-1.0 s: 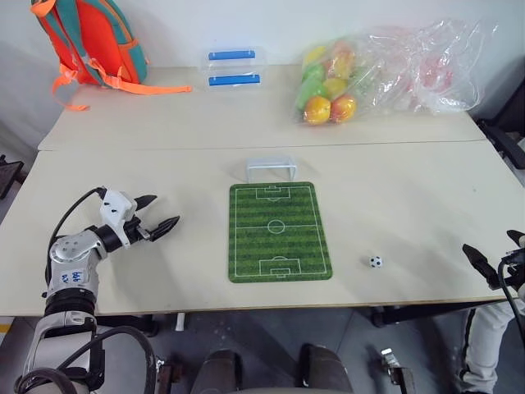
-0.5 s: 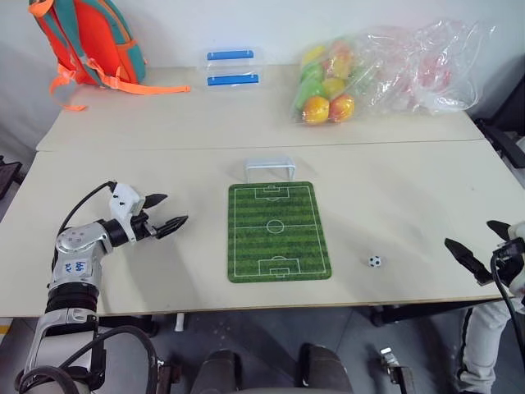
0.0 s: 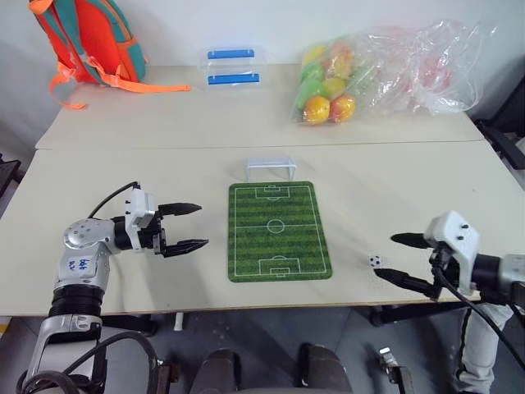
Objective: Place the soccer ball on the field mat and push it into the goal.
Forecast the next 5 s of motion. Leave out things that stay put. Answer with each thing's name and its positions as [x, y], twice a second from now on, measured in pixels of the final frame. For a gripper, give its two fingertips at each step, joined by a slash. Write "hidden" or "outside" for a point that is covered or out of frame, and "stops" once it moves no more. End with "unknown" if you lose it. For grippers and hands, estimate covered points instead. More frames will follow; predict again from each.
small black and white soccer ball: [375, 262] [375, 262] [352, 248] [304, 244] [281, 265] [279, 264] [277, 264] [278, 263] [279, 263] [269, 209] [250, 164]
left gripper: [203, 208]/[209, 240] [189, 209]/[199, 242] [195, 210]/[202, 245] [202, 224]/[205, 262] [200, 233]/[204, 271] [202, 228]/[207, 265] [204, 223]/[210, 259] [208, 221]/[213, 256] [209, 221]/[215, 257] [208, 216]/[214, 252] [204, 198]/[217, 229]
right gripper: [390, 237]/[373, 270] [371, 245]/[363, 274] [345, 241]/[343, 254] [297, 237]/[296, 252] [272, 257]/[273, 274] [267, 255]/[270, 276] [263, 252]/[266, 279] [271, 260]/[274, 276] [274, 272]/[274, 279] [281, 185]/[281, 188] [315, 185]/[315, 189]

